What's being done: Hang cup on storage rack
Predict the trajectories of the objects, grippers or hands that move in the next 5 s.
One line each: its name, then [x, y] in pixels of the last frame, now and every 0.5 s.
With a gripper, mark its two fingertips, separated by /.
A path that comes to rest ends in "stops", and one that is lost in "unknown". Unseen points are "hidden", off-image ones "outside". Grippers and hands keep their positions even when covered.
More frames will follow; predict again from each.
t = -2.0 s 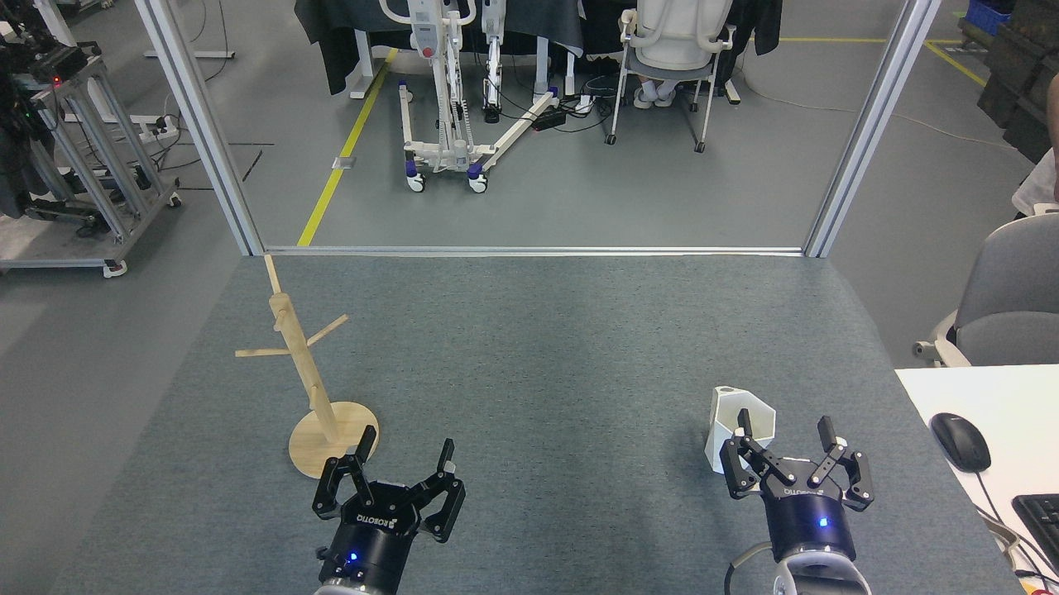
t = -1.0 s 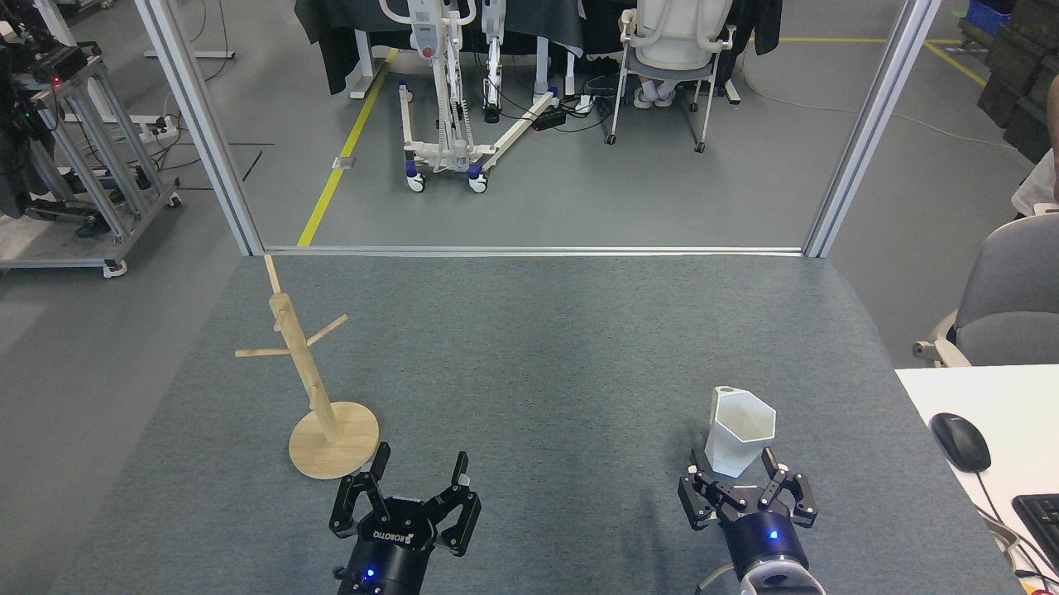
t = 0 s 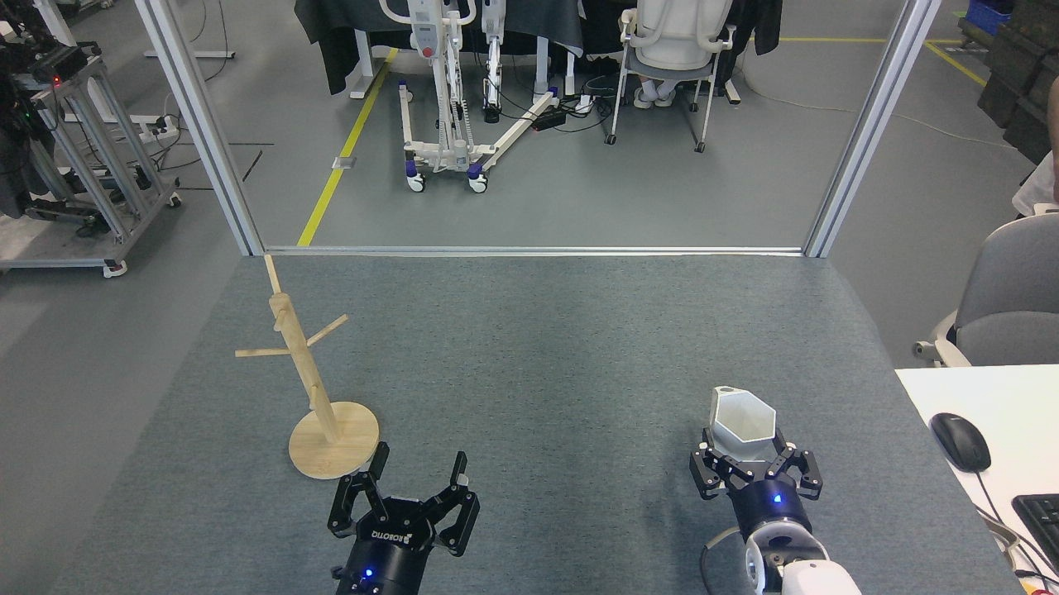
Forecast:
white hexagonal cup: [738, 431] [738, 431] [738, 431] [738, 430] [738, 430] [738, 429] [737, 427] [741, 410] [748, 394] [714, 366] [650, 326]
robot's left gripper: [389, 442]/[461, 451] [389, 442]/[460, 451] [389, 442]/[460, 451] [389, 442]/[460, 451] [389, 442]/[461, 451] [390, 444]/[461, 453] [389, 445]/[460, 454] [389, 445]/[460, 454] [399, 438]/[469, 450] [400, 425]/[471, 437] [438, 423]/[506, 439]
robot's right gripper: [775, 436]/[712, 436] [773, 429]/[711, 430] [771, 422]/[709, 423] [773, 418]/[711, 418] [776, 400]/[712, 401] [774, 404]/[712, 403] [756, 400]/[727, 399] [739, 386]/[739, 386] [758, 364]/[758, 364] [725, 334]/[725, 334] [634, 292]/[634, 292]

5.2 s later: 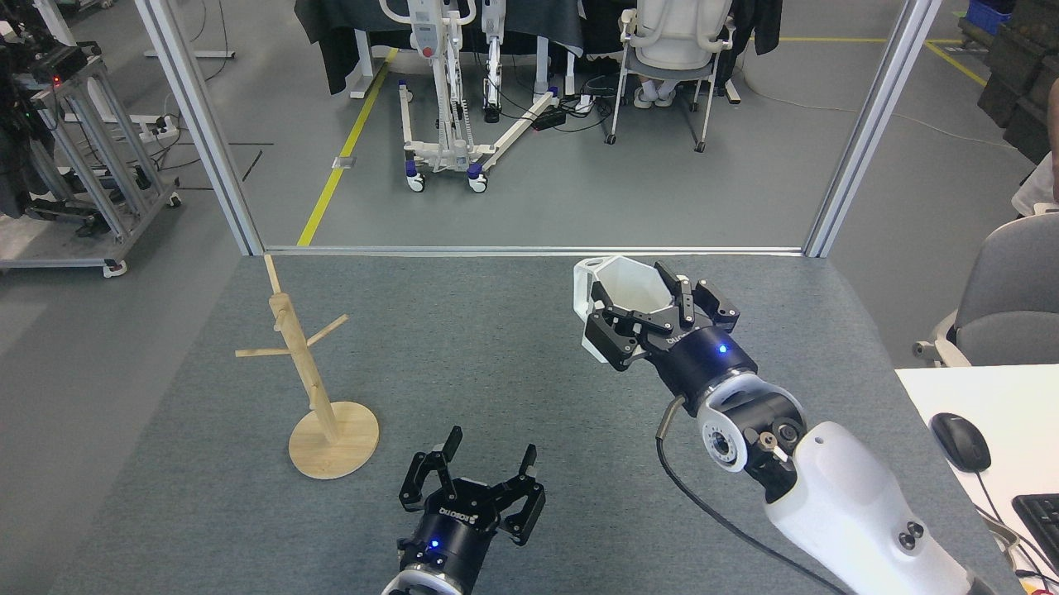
white hexagonal cup: [622, 307] [620, 304] [570, 332] [568, 332] [561, 332] [552, 328] stops
robot's left gripper: [466, 427]/[533, 444] [498, 410]/[567, 428] [543, 397]/[611, 423] [518, 390]/[587, 406] [503, 374]/[573, 383] [508, 345]/[576, 354] [515, 328]/[569, 334] [546, 334]/[566, 337] [556, 336]/[567, 338] [564, 333]/[573, 335] [564, 332]/[573, 334]
robot's right gripper: [625, 272]/[625, 272] [624, 269]/[624, 269] [575, 300]/[575, 300] [573, 299]/[573, 299] [568, 301]/[568, 301] [561, 304]/[561, 304] [553, 308]/[553, 308] [560, 310]/[536, 311] [589, 318]/[513, 321] stops

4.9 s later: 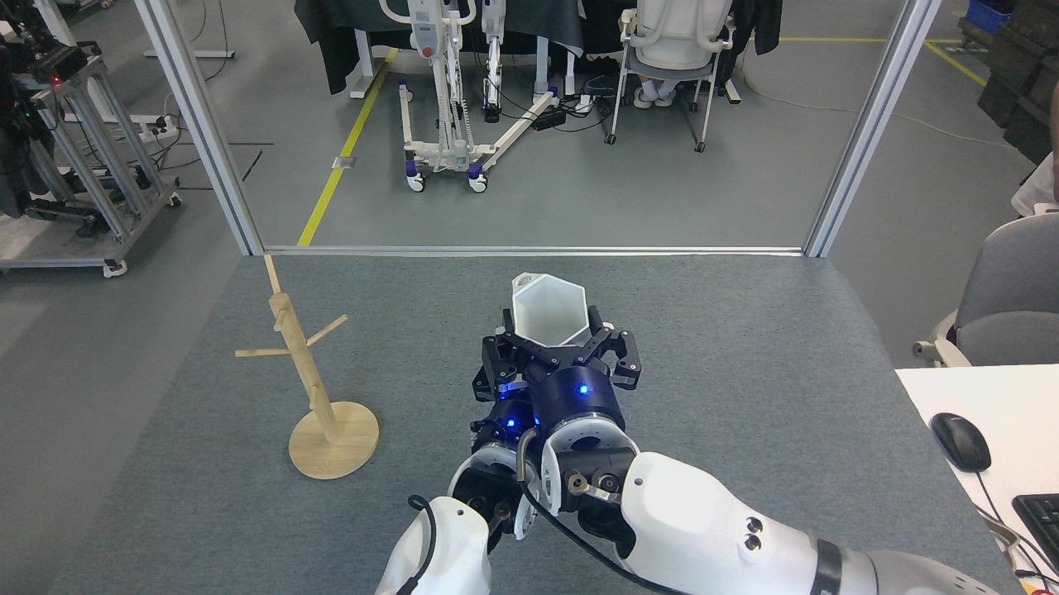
white hexagonal cup: [549, 321] [551, 322] [552, 324] [557, 339] [552, 376] [451, 410] [341, 433] [274, 428] [257, 418] [258, 407] [261, 400]
robot's left gripper: [564, 332]/[573, 334] [566, 334]/[575, 336] [565, 334]/[574, 336] [573, 352]/[582, 354] [570, 386]/[575, 388] [470, 404]/[474, 406] [349, 424]/[354, 426] [273, 421]/[279, 423] [249, 412]/[256, 414] [249, 401]/[257, 404] [248, 392]/[256, 395]
robot's right gripper: [589, 313]/[512, 316] [592, 290]/[513, 294] [625, 223]/[544, 226] [774, 260]/[706, 260] [832, 353]/[766, 352] [859, 392]/[792, 388] [857, 394]/[789, 391] [857, 395]/[789, 392] [856, 395]/[787, 393] [846, 400]/[777, 394] [849, 414]/[780, 408]

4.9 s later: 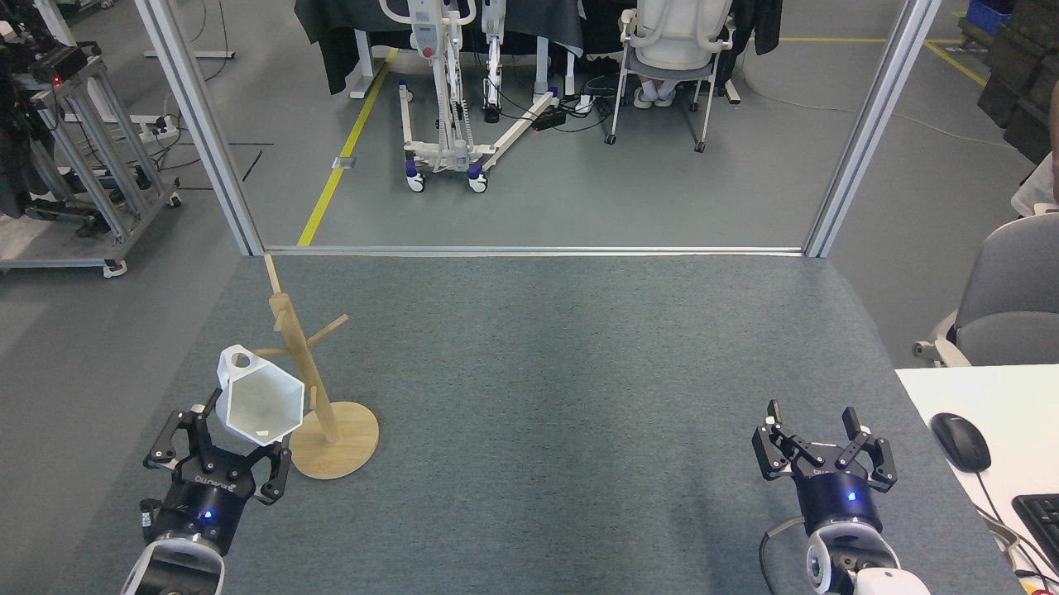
white hexagonal cup: [256, 402] [275, 395] [281, 393] [260, 399] [244, 395] [251, 389] [275, 392] [268, 390] [222, 374] [244, 391] [247, 393]
robot's left gripper: [248, 394]/[256, 397] [267, 388]/[274, 391] [274, 385]/[282, 388] [249, 389]/[257, 392] [234, 391]/[243, 394] [239, 379]/[248, 383] [253, 379]/[285, 393] [233, 379]/[301, 406] [120, 418]/[206, 414] [40, 437]/[138, 410] [227, 362]/[304, 366]
robot's right gripper: [847, 413]/[778, 406] [850, 415]/[781, 408] [850, 415]/[781, 408] [849, 415]/[780, 408] [854, 414]/[785, 407] [852, 415]/[783, 410] [850, 416]/[781, 411] [856, 412]/[787, 406] [859, 406]/[789, 401] [860, 400]/[789, 395] [849, 388]/[779, 386]

